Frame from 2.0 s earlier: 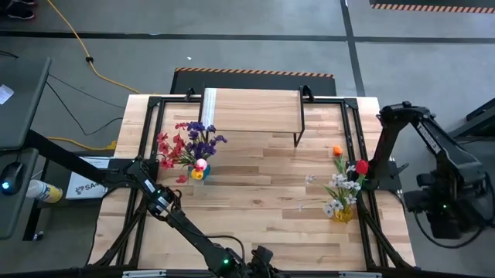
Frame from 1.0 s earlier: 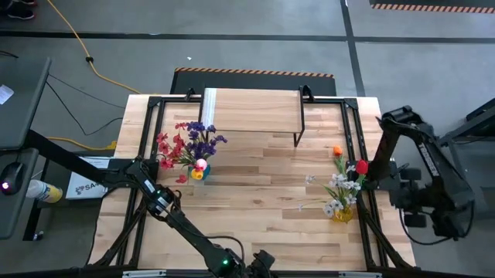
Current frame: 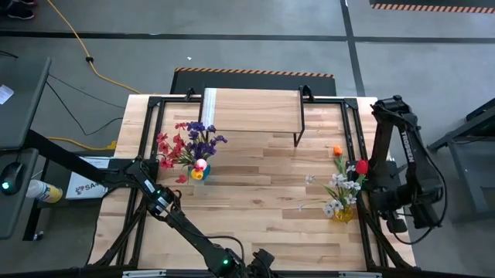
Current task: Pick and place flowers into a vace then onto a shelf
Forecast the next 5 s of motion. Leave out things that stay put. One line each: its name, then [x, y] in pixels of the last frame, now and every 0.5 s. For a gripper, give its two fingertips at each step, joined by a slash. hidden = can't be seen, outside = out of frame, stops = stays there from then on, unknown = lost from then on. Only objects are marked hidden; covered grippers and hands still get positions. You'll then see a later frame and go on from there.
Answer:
red tulip: [356, 182] [356, 182] [350, 181] [345, 181] [339, 182] [335, 180] [334, 177] [334, 178] [335, 179] [327, 177] [321, 177]
white flower sprig: [335, 193] [335, 193] [335, 192] [329, 193] [323, 192] [321, 187] [322, 181] [323, 180] [324, 180] [319, 180] [311, 183]
yellow glass vase: [343, 212] [343, 212] [341, 212] [336, 211] [330, 211] [324, 210] [320, 208] [320, 208] stops
robot's right gripper: [371, 216]/[368, 209] [356, 221]/[353, 215] [352, 219]/[350, 212] [346, 217]/[344, 211] [338, 217]/[337, 210] [330, 214]/[330, 207] [328, 212]/[327, 205] [344, 215]/[345, 209] [347, 210]/[351, 205] [342, 205]/[347, 200] [342, 203]/[347, 199]

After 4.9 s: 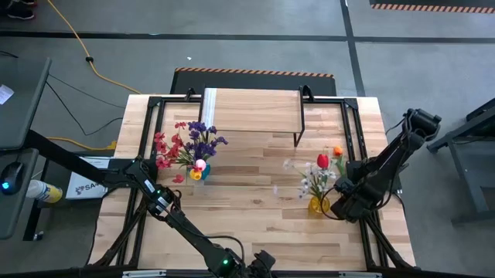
orange tulip: [337, 172] [337, 172] [334, 173] [318, 177] [323, 174] [322, 172] [322, 170] [322, 168] [324, 162] [324, 144] [323, 129]
robot's right gripper: [343, 203]/[347, 199] [342, 204]/[347, 200] [342, 206]/[347, 202] [348, 202]/[348, 202] [350, 202]/[350, 202] [346, 201]/[346, 201] [340, 198]/[340, 198] [340, 199]/[340, 199] [356, 188]/[356, 188] [349, 179]/[349, 179] [342, 168]/[342, 168]

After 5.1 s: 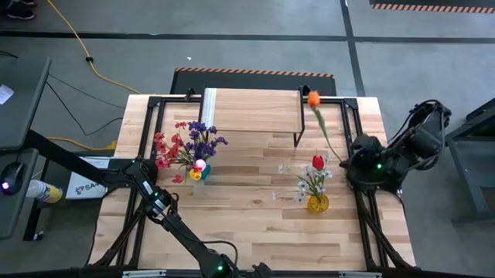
orange tulip: [323, 126] [335, 117] [387, 161] [460, 252] [397, 194] [369, 171] [356, 166] [358, 171] [344, 175] [319, 178] [320, 180]
robot's right gripper: [341, 164]/[341, 164] [343, 166]/[343, 166] [372, 201]/[372, 201] [425, 245]/[425, 245] [371, 213]/[371, 213] [342, 196]/[342, 196] [331, 191]/[331, 191] [330, 195]/[330, 195] [327, 199]/[327, 199] [317, 196]/[317, 196] [320, 194]/[320, 194]

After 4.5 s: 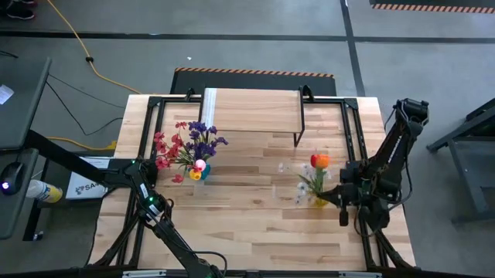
orange tulip: [319, 178] [320, 180] [322, 181] [319, 179] [319, 177] [318, 177] [314, 183] [310, 188] stops
white flower sprig: [309, 184] [307, 186] [306, 189] [306, 189] [307, 189] [310, 191] [314, 198] [318, 206] stops
robot's right gripper: [317, 196]/[317, 196] [320, 194]/[320, 194] [320, 191]/[320, 191] [319, 188]/[319, 188] [319, 185]/[319, 185] [317, 184]/[317, 184] [316, 190]/[316, 190] [318, 196]/[318, 195] [320, 199]/[320, 197] [325, 197]/[325, 193] [329, 202]/[329, 198]

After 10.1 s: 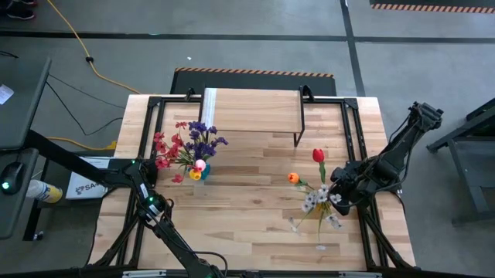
orange tulip: [306, 185] [305, 187] [305, 190] [309, 192] [314, 194] [319, 196] [316, 197] stops
red tulip: [321, 171] [320, 172] [318, 173] [319, 177] [320, 183] [321, 188] [316, 188] [314, 188] stops
white flower sprig: [319, 206] [319, 207] [320, 208] [323, 209] [327, 209] [331, 209] [331, 210] [331, 211] [331, 211] [328, 211] [326, 213]
robot's right gripper: [326, 199]/[328, 193] [325, 199]/[327, 193] [325, 197]/[327, 194] [325, 194]/[326, 193] [326, 193]/[326, 193] [327, 190]/[327, 190] [330, 188]/[330, 187] [330, 192]/[332, 185] [329, 193]/[331, 186] [326, 197]/[329, 189] [323, 197]/[326, 190]

